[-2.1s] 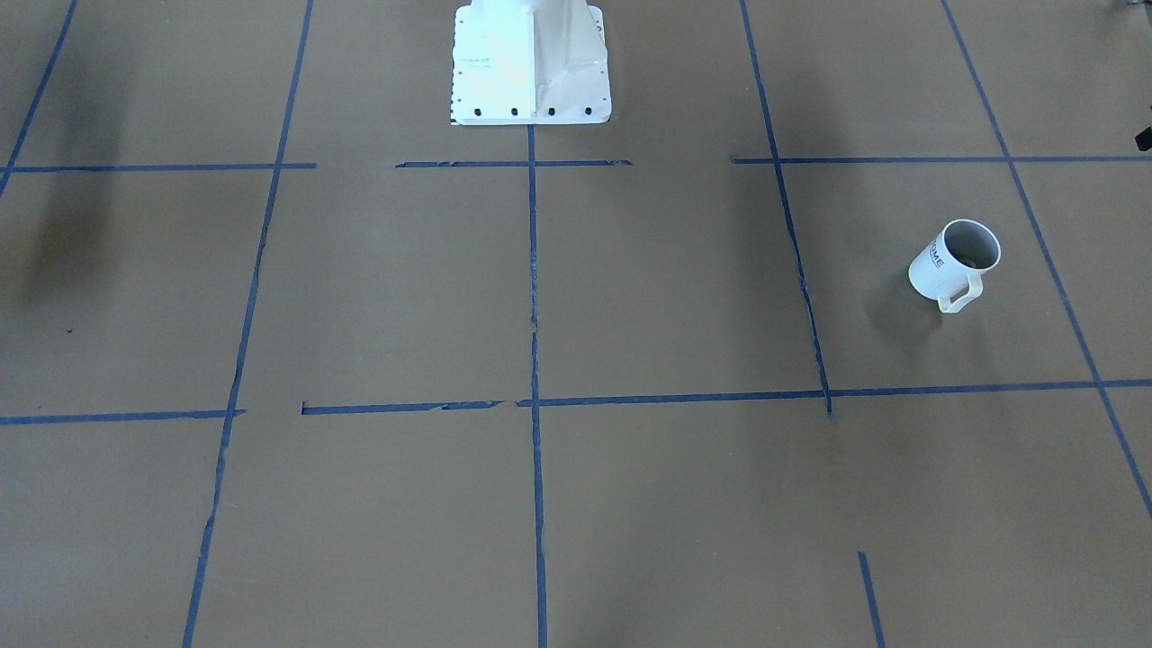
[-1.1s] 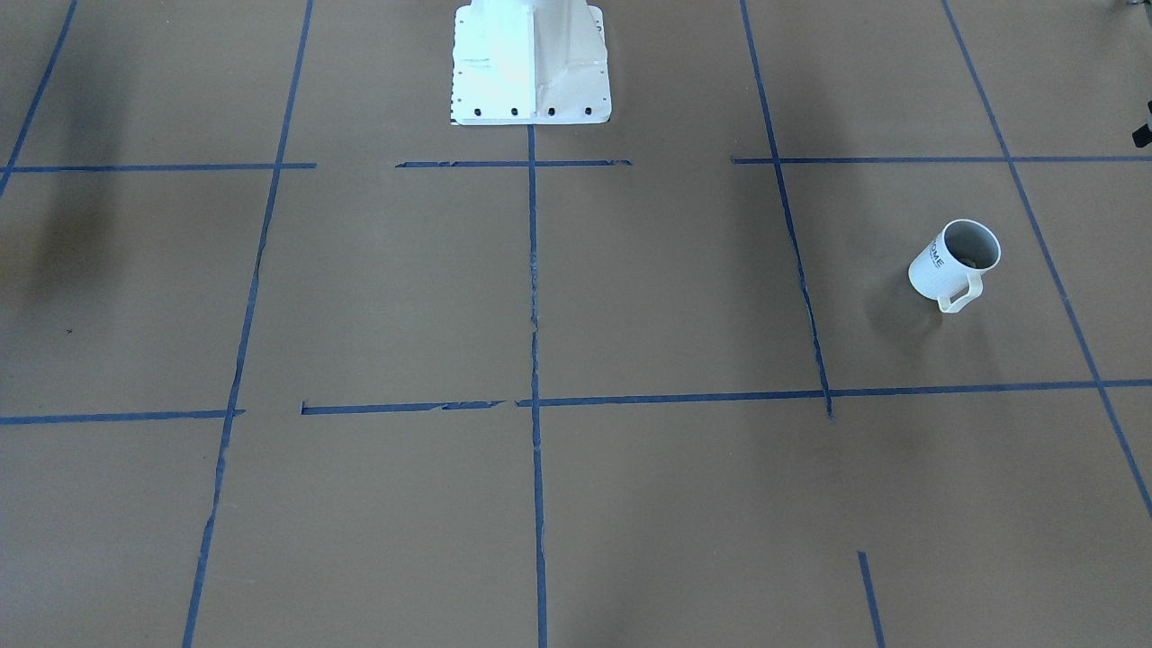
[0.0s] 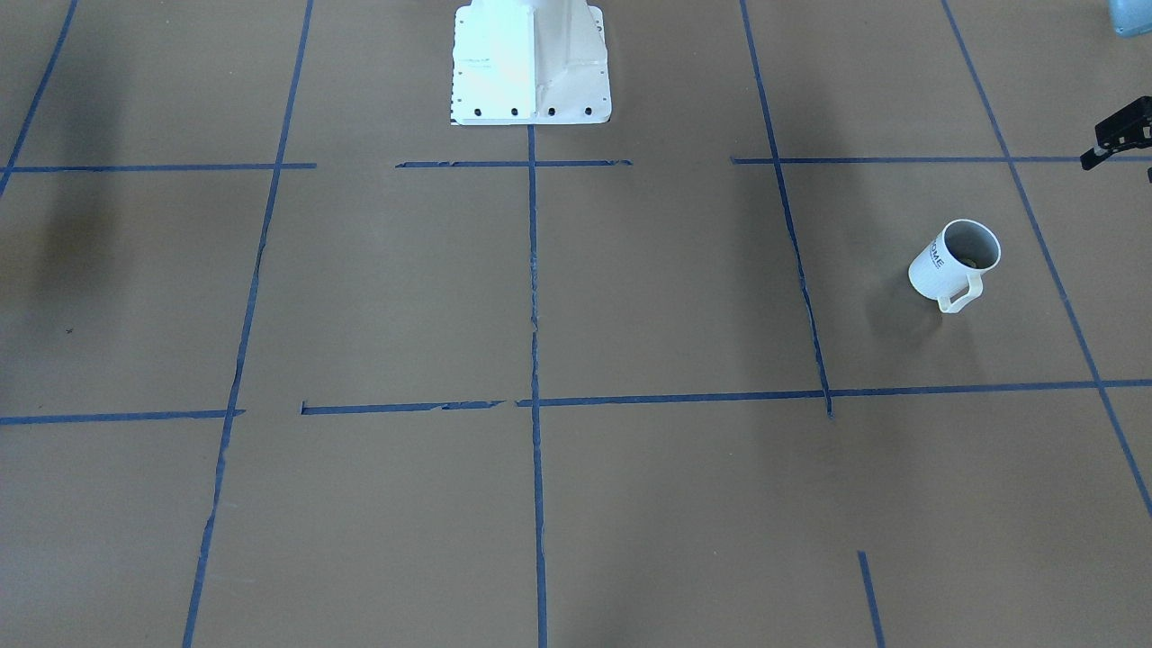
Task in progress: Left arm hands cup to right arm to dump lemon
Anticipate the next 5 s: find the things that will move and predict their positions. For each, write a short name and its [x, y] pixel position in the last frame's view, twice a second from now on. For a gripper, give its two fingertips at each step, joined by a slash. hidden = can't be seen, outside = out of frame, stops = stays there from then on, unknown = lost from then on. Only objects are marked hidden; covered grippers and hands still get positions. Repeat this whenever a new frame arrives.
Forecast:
white mug: [954, 265] [954, 265] [953, 265] [944, 265] [935, 266] [919, 268] [808, 292] [697, 315] [605, 327] [553, 314] [506, 301]
yellow-green lemon: hidden hidden hidden hidden hidden hidden hidden hidden [601, 326] [550, 312] [505, 298]
robot's left gripper: [1145, 178]/[1084, 165] [1083, 218]/[1023, 213] [1027, 247]/[971, 245] [1004, 255]/[966, 253] [971, 259]/[968, 258] [925, 264]/[922, 264] [791, 258]/[787, 259] [679, 297]/[676, 298] [625, 322]/[621, 323] [571, 295]/[567, 296] [536, 273]/[532, 273]
robot's right gripper: outside outside outside outside outside [99, 211]/[7, 237] [269, 233]/[178, 260] [420, 218]/[337, 246] [497, 236]/[420, 264] [521, 245]/[444, 270] [525, 245]/[448, 270]

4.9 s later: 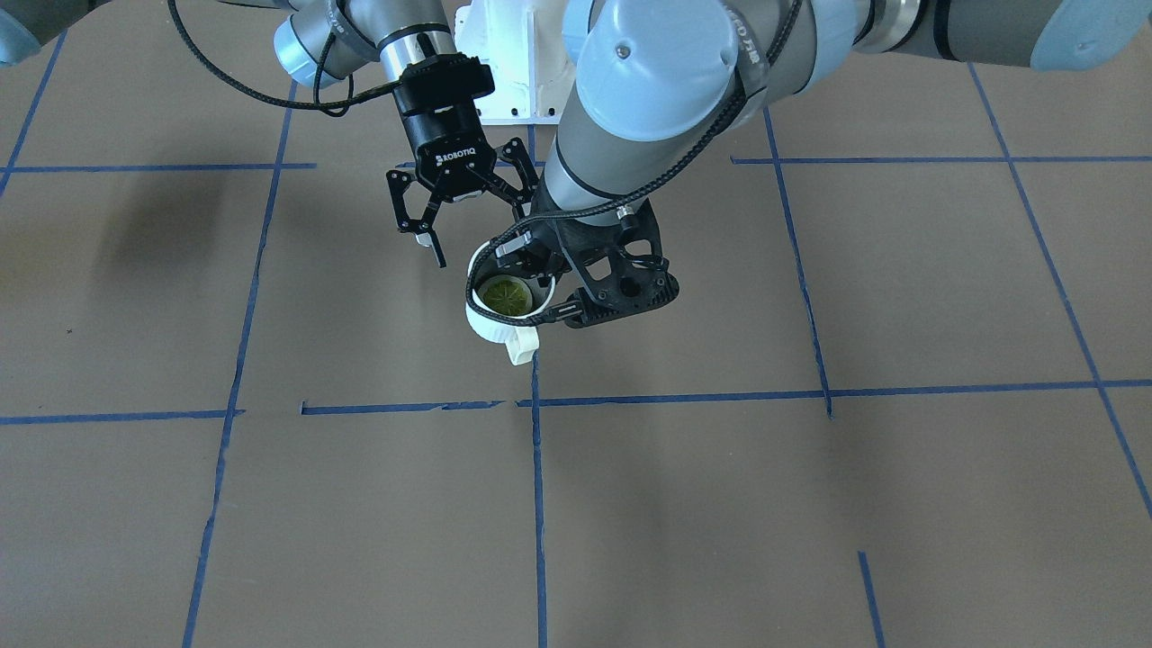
white mug: [508, 302] [500, 293] [492, 283] [484, 275] [480, 270] [478, 267] [476, 264] [475, 258] [467, 250] [317, 222] [187, 198]
yellow-green lemon: [506, 299] [497, 290] [488, 281] [481, 274] [477, 269] [476, 265] [475, 262] [474, 259] [464, 254] [321, 224] [198, 198]
robot's left gripper: [539, 275]/[535, 276] [526, 261]/[522, 262] [524, 258]/[520, 259] [520, 254]/[516, 255] [513, 247]/[509, 248] [511, 242]/[508, 243] [512, 241]/[508, 242] [519, 237]/[498, 240] [582, 204]/[504, 213] [615, 205]/[538, 214] [620, 209]/[543, 219]
robot's right gripper: [525, 245]/[448, 269] [525, 247]/[448, 271] [522, 251]/[446, 274] [520, 257]/[443, 279] [520, 258]/[443, 279] [519, 260]/[443, 281] [515, 265]/[444, 284] [514, 267]/[447, 285] [505, 262]/[439, 280] [366, 250]/[291, 262] [216, 210]/[136, 221]

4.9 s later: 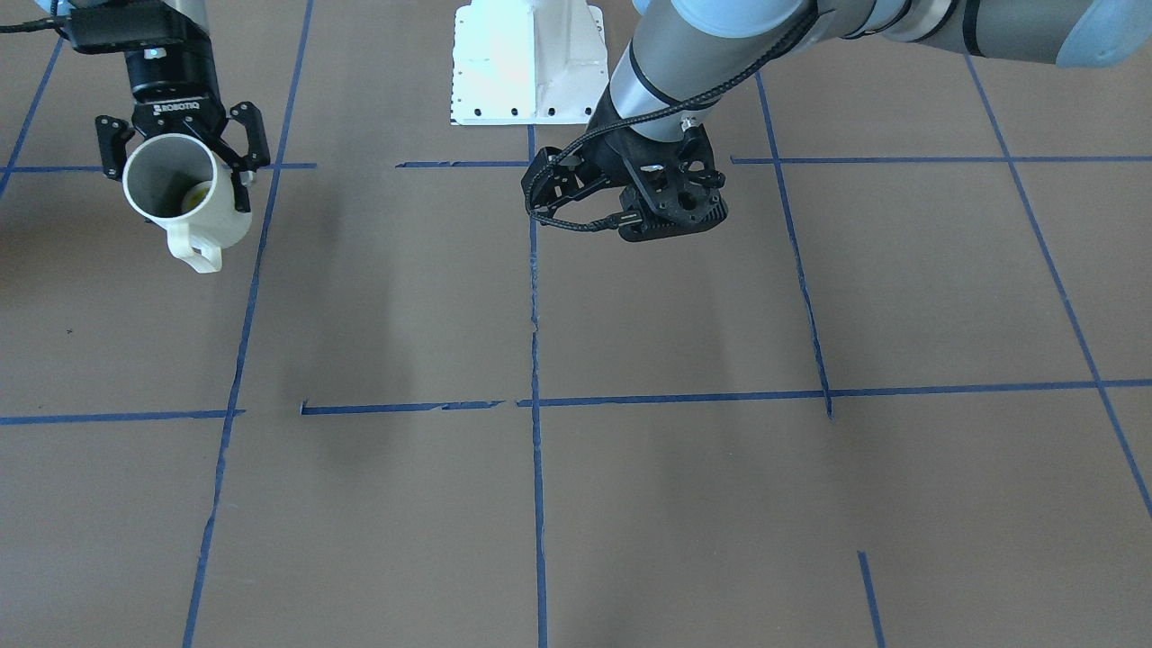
robot's right gripper: [237, 216]/[155, 226] [98, 197]/[22, 208] outside outside outside outside outside outside outside outside outside

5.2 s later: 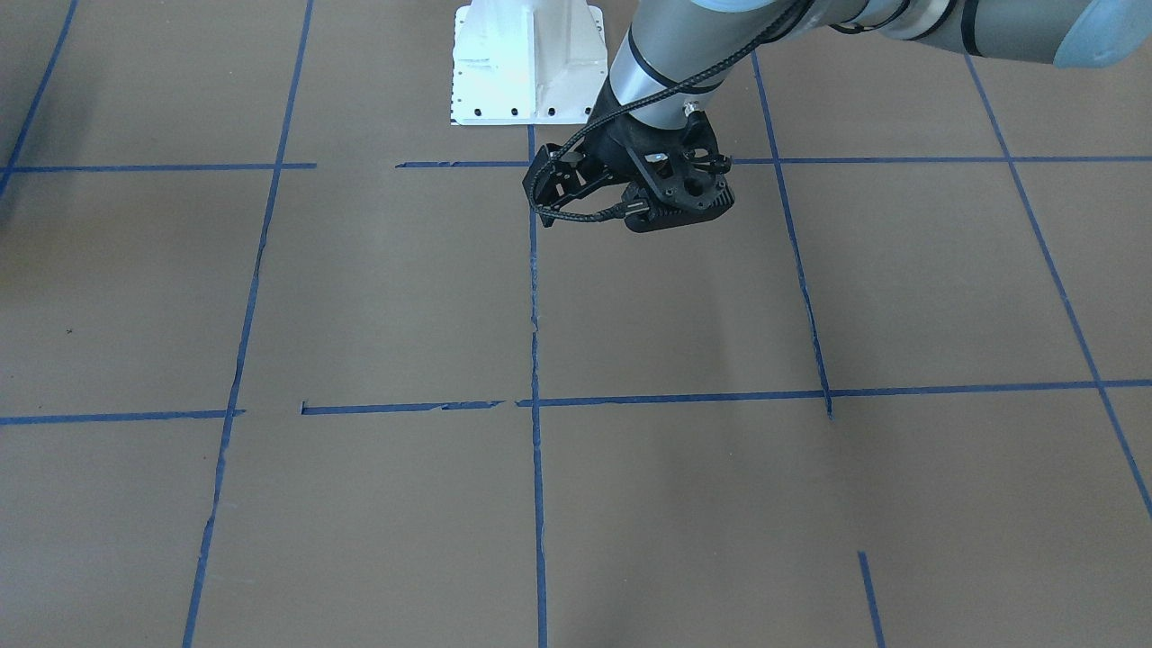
white mug: hidden hidden [16, 334] [189, 323] [338, 313] [369, 313] [399, 312] [426, 310] [436, 304] stops
robot's left gripper: [622, 208]/[545, 220] [620, 206]/[543, 217] [620, 208]/[543, 219] [619, 222]/[541, 235] [583, 254]/[500, 271] [534, 266]/[446, 284] [506, 262]/[421, 279] [494, 256]/[417, 270] [497, 258]/[426, 271] [482, 264]/[441, 271] [468, 268]/[458, 270]
robot's right gripper: outside outside outside [214, 363]/[175, 371] [401, 328]/[333, 339] [463, 322]/[392, 330] [460, 325]/[388, 331] [463, 319]/[392, 323] [474, 311]/[403, 315] stops

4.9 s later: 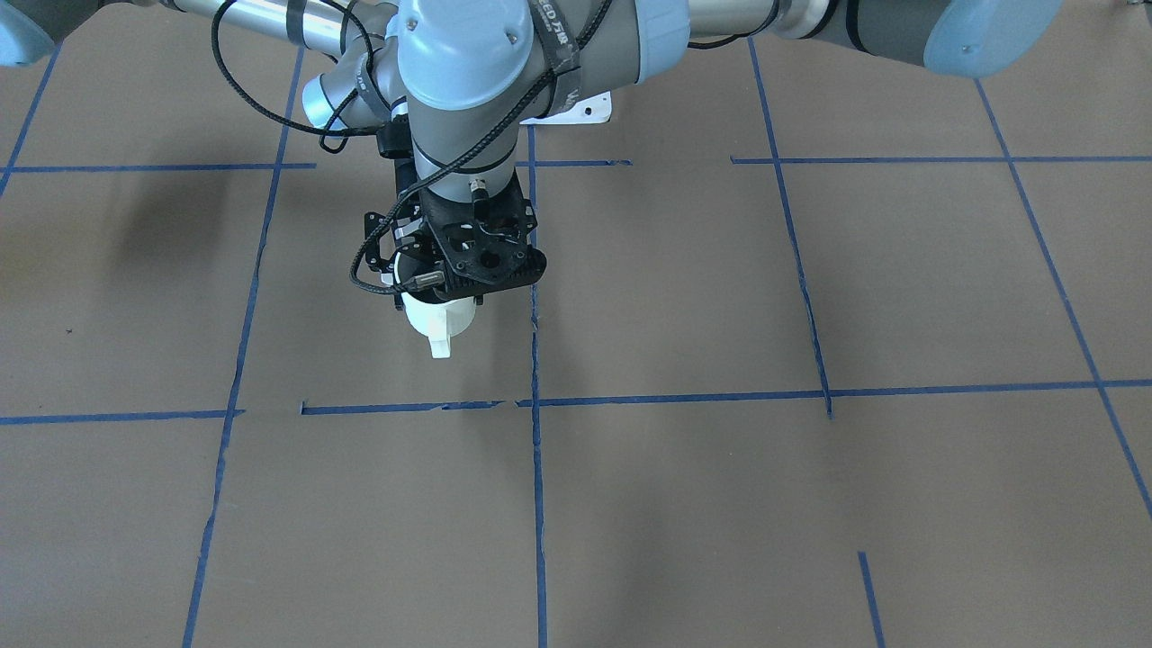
white mug: [439, 301] [433, 296] [468, 291] [579, 283] [690, 275] [813, 262] [926, 247] [934, 263] [943, 280] stops
robot's left gripper: [468, 268]/[457, 270] [464, 267]/[460, 268] [463, 267]/[459, 267] [505, 269]/[501, 270] [662, 266]/[659, 266] [862, 251]/[859, 251] [975, 229]/[972, 229] [988, 257]/[985, 258] [982, 270]/[977, 271] [1003, 260]/[969, 266] [1120, 254]/[1062, 254]
robot's right gripper: [475, 304]/[403, 310] [480, 297]/[402, 302] [476, 306]/[402, 308] [482, 299]/[410, 303] [436, 318]/[362, 326] [345, 331]/[270, 345] [216, 335]/[140, 349] [65, 308]/outside [38, 290]/outside [32, 279]/outside outside

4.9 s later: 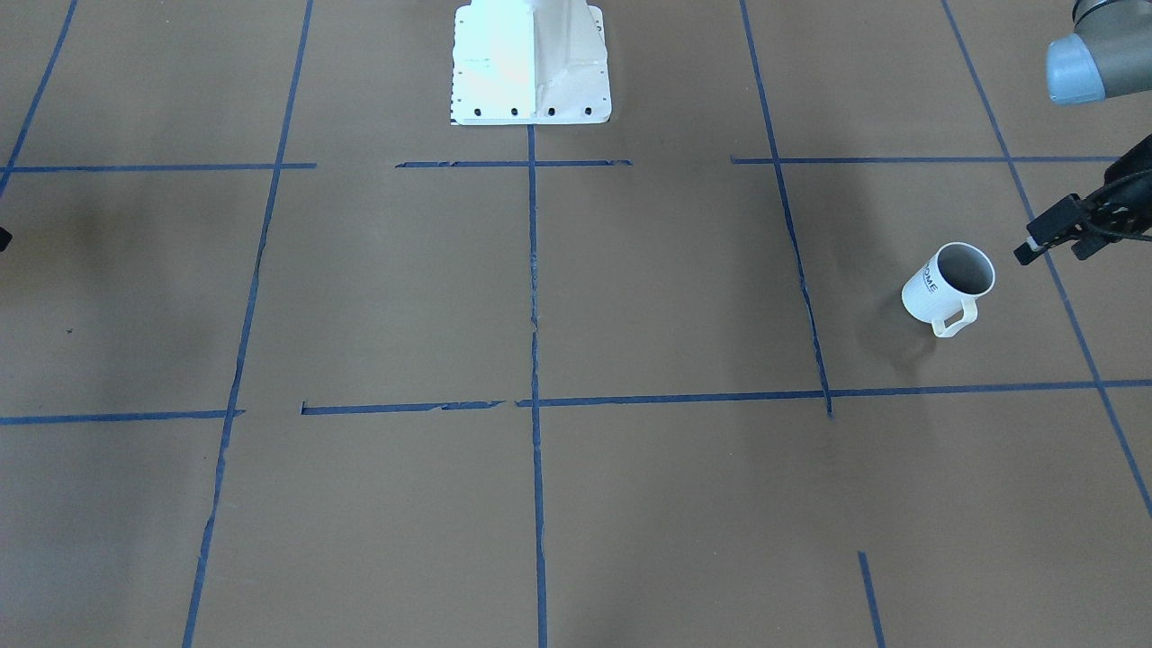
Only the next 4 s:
robot's left gripper: [1102, 256]/[1045, 257] outside/[1150, 223] outside outside outside outside stops

